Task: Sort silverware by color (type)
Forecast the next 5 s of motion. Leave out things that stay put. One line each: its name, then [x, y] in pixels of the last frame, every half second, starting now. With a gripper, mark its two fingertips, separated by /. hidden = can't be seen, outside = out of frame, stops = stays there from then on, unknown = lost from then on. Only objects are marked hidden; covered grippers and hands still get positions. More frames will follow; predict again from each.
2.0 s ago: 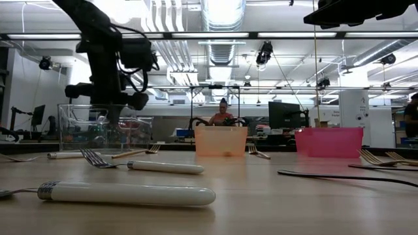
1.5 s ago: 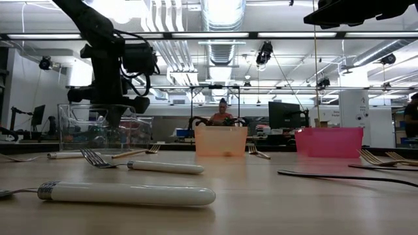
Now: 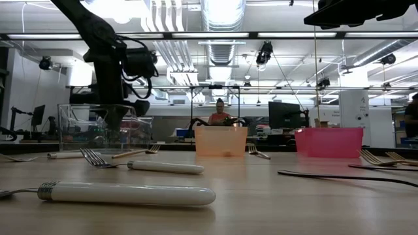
dark metal fork: [111, 134] [112, 136] [114, 138] [114, 140] [113, 141] [112, 144] stops
robot's left gripper: [116, 131]/[116, 131] [119, 135]/[119, 135] [118, 135]/[118, 135] [118, 136]/[118, 136] [117, 136]/[118, 136] [117, 136]/[118, 136] [117, 136]/[118, 136] [125, 130]/[126, 130] [135, 118]/[136, 118] [168, 86]/[169, 86] [206, 49]/[207, 49]
robot's right gripper: [311, 19]/[305, 21] [311, 19]/[305, 21] [311, 19]/[305, 21] [311, 19]/[305, 21] [311, 19]/[305, 21] [311, 19]/[305, 21] [311, 19]/[305, 21] [310, 21]/[304, 22] [307, 19]/[303, 21] [296, 39]/[294, 46] [302, 86]/[304, 91]

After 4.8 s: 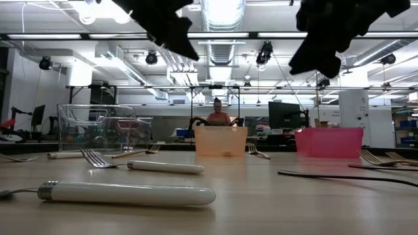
robot's left gripper: [198, 57]/[198, 57] [204, 54]/[204, 55] [196, 65]/[196, 65] [179, 53]/[179, 52] [173, 36]/[174, 36] stops
robot's right gripper: [292, 67]/[292, 74] [342, 105]/[345, 109] [401, 117]/[407, 120] [411, 137]/outside [410, 153]/[416, 151] [412, 171]/[417, 168] [406, 172]/[408, 171] [399, 167]/[401, 166] [378, 145]/[381, 146] [344, 124]/[345, 125] [377, 126]/[380, 127]

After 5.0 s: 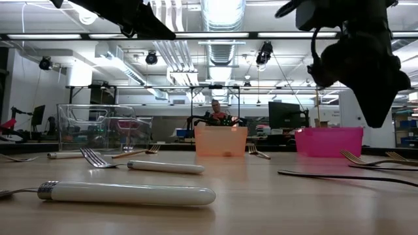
gold fork: [398, 162] [398, 162] [398, 162] [398, 162] [385, 149] [355, 121] [305, 80] [313, 81] [334, 98] [333, 118] [336, 126]
robot's right gripper: [377, 126]/[380, 127] [396, 151]/[402, 153] [400, 174]/[403, 173] [398, 173]/[398, 173] [381, 153]/[381, 153] [326, 120]/[327, 120] [275, 71]/[276, 72] [293, 80]/[294, 81] [317, 105]/[317, 105] [320, 125]/[320, 125] [323, 133]/[323, 133]

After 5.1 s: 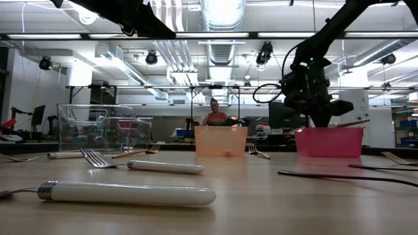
gold fork: [337, 127] [336, 128] [336, 129] [334, 129] [334, 130] [334, 130] [334, 130] [334, 130] [335, 133] [336, 137] [337, 139]
robot's right gripper: [323, 133]/[323, 133] [321, 134]/[322, 134] [321, 135]/[321, 135] [320, 135]/[320, 135] [319, 135]/[319, 135] [319, 135]/[319, 135] [318, 135]/[319, 135] [319, 135]/[319, 136] [319, 135]/[320, 135] [316, 135]/[321, 136] [313, 133]/[320, 134]

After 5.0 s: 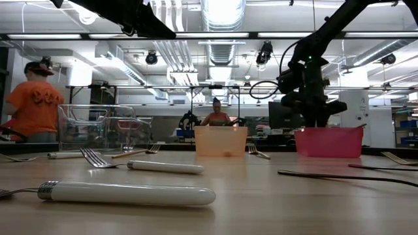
robot's left gripper: [174, 36]/[174, 36] [174, 36]/[174, 36] [175, 34]/[175, 34] [176, 32]/[176, 31] [178, 38]/[178, 38] [150, 74]/[150, 73] [126, 71]/[125, 71] [132, 60]/[132, 59] [136, 51]/[136, 51] stops
robot's right gripper: [313, 133]/[320, 134] [303, 111]/[308, 113] [277, 69]/[279, 73] [278, 64]/[278, 67] [262, 70]/[261, 73] [224, 85]/[224, 88] [175, 101]/[175, 102] [147, 126]/[148, 127] [141, 129]/[144, 129] [136, 149]/[144, 148] [134, 176]/[143, 171]

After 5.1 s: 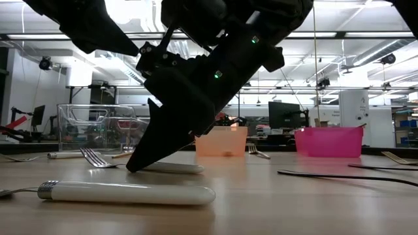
white-handled fork: [144, 164] [144, 164] [139, 164] [165, 135] [188, 94] [199, 100] [221, 114] [216, 119] [216, 124] [217, 127] [218, 130]
robot's left gripper: [137, 51]/[137, 50] [138, 50]/[138, 50] [139, 50]/[139, 49] [155, 16]/[155, 16] outside [144, 6]/[145, 6] stops
robot's right gripper: [134, 177]/[143, 171] [138, 178]/[142, 175] [140, 176]/[142, 175] [167, 130]/[168, 130] [179, 85]/[181, 86] [199, 101]/[201, 101] [220, 114]/[222, 115] [214, 117]/[216, 118] [211, 120]/[214, 121] [216, 121]/[219, 121] [215, 118]/[218, 119]

